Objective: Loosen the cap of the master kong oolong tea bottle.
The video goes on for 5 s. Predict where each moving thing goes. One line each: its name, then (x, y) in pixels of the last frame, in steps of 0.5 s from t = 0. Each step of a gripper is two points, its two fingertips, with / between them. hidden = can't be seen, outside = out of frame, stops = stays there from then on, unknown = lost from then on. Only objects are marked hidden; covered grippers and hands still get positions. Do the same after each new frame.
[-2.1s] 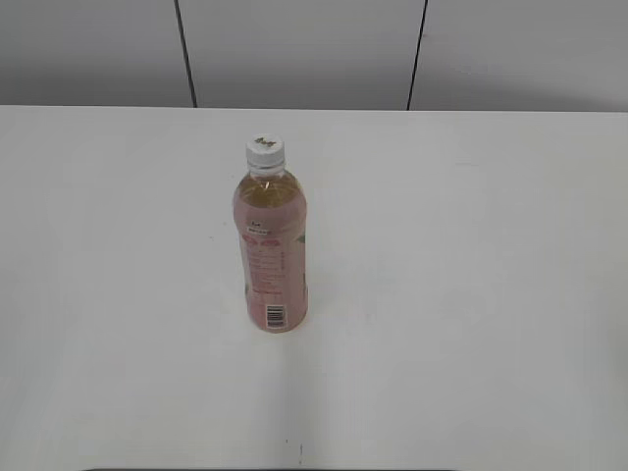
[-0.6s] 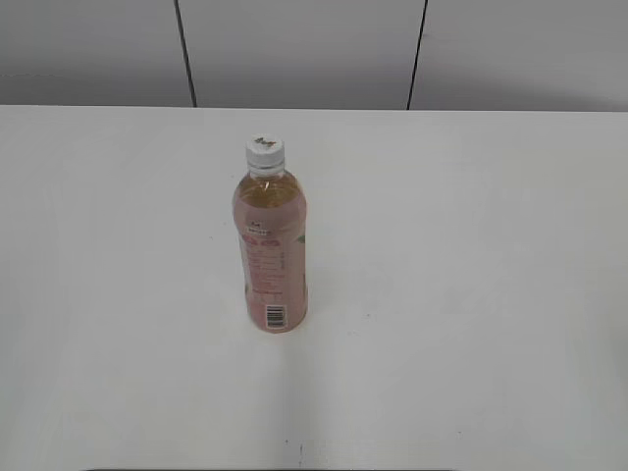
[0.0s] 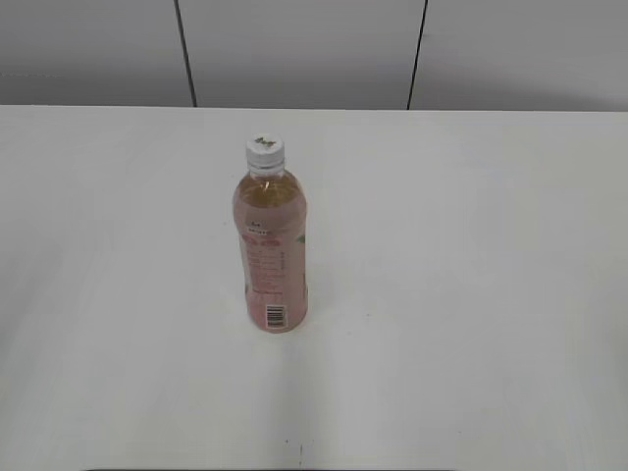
robot's left gripper: outside outside (34, 163)/(61, 174) (149, 215)/(188, 236) (206, 245)/(247, 281) (217, 274)/(256, 310) (241, 228)/(280, 262) (262, 215)/(299, 249) (268, 230)/(303, 263) (272, 234)/(295, 254) (280, 240)/(302, 262)

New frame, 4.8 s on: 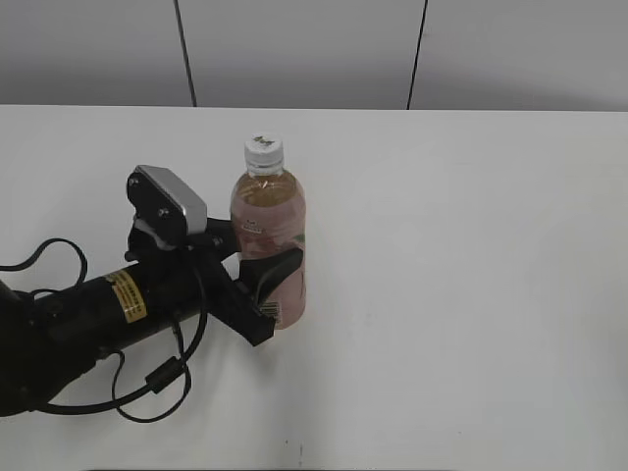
white bottle cap: (264, 149) (273, 147) (281, 149) (287, 162) (290, 163) (291, 162) (292, 161) (292, 161) (293, 163) (294, 163) (298, 166)
robot's left gripper: (275, 237)/(298, 258) (278, 238)/(300, 262) (268, 239)/(288, 264) (267, 242)/(287, 269) (261, 237)/(280, 265) stops
robot's right gripper: outside outside (599, 169)/(623, 178) (459, 118)/(485, 136) (318, 118)/(358, 141) (298, 142)/(341, 169) (273, 121)/(320, 156) (271, 148)/(315, 175) (282, 148)/(314, 166) (285, 150)/(313, 165) (293, 160)/(317, 163)

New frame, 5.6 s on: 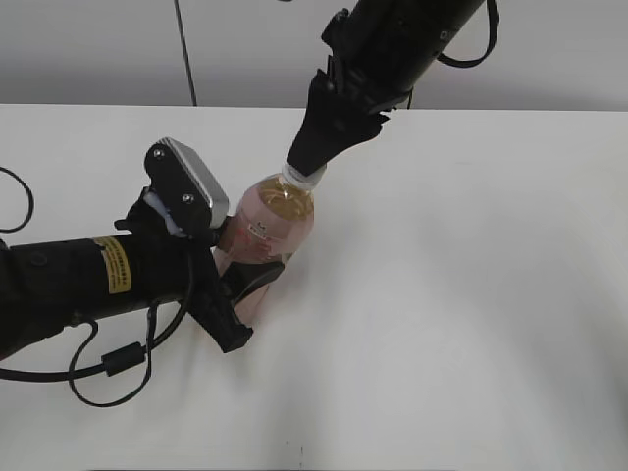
white bottle cap: (304, 169) (279, 164) stops
robot's right gripper: (303, 166)/(310, 150) (277, 172)/(267, 146) (284, 175)/(270, 146) (300, 191)/(275, 141) (276, 133)/(324, 121) (256, 122)/(320, 149) (246, 150)/(307, 179) (264, 158)/(296, 172) (265, 163)/(294, 166) (277, 175)/(283, 155) (286, 175)/(269, 148)

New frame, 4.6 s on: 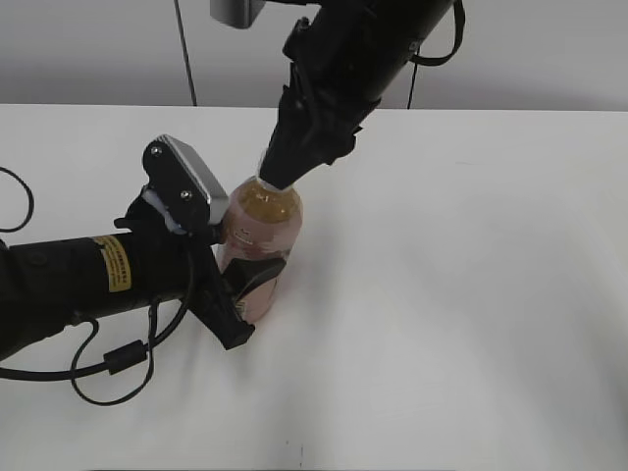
white bottle cap: (279, 166) (275, 163) (275, 159) (277, 153) (281, 153) (281, 160) stops
robot's right gripper: (278, 176)/(282, 154) (287, 173)/(267, 147) (288, 165)/(257, 147) (291, 152)/(260, 133) (297, 155)/(266, 136) (313, 173)/(265, 144) (263, 117)/(257, 55) (230, 88)/(304, 121) (244, 140)/(314, 173) (254, 148)/(297, 169) (263, 157)/(293, 162)

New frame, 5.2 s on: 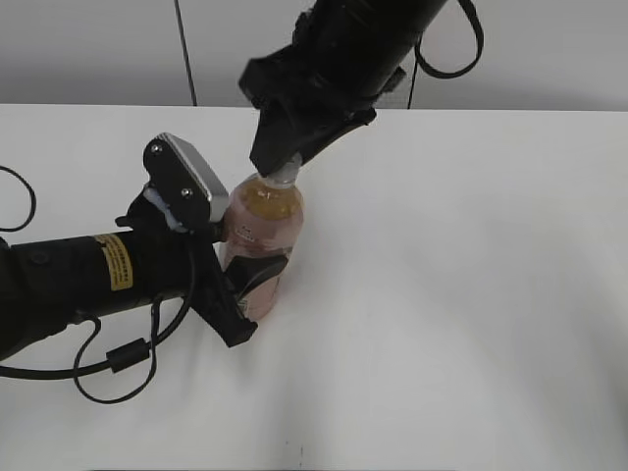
pink-labelled oolong tea bottle: (262, 238) (258, 236) (261, 230) (268, 220) (276, 231) (280, 240) (283, 243) (292, 248) (298, 247) stops
white bottle cap: (281, 162) (275, 158) (289, 118) (369, 117) (411, 205) (417, 259) (415, 262) stops
robot's left gripper: (262, 230)/(281, 257) (260, 230)/(280, 257) (261, 220)/(282, 246) (269, 213)/(291, 235) (283, 223)/(306, 242) (287, 236)/(308, 255) (292, 240)/(313, 261) (291, 234)/(321, 266) (291, 235)/(324, 270) (253, 250)/(289, 285) (181, 178)/(222, 194)
robot's right gripper: (268, 166)/(290, 158) (284, 171)/(273, 144) (295, 144)/(274, 117) (388, 122)/(378, 96) (410, 216)/(418, 202) (408, 268)/(420, 258) (407, 267)/(425, 252) (401, 271)/(426, 251) (412, 260)/(439, 242) (421, 231)/(452, 214) (433, 177)/(467, 161)

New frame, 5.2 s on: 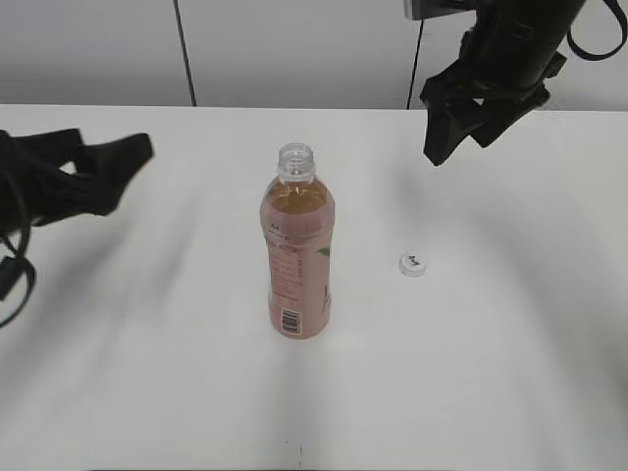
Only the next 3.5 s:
robot's left gripper: (93, 140)/(140, 146) outside outside outside outside stops
robot's right gripper: (436, 163)/(473, 147) (440, 161)/(478, 148) (518, 193)/(565, 176) outside outside outside stops

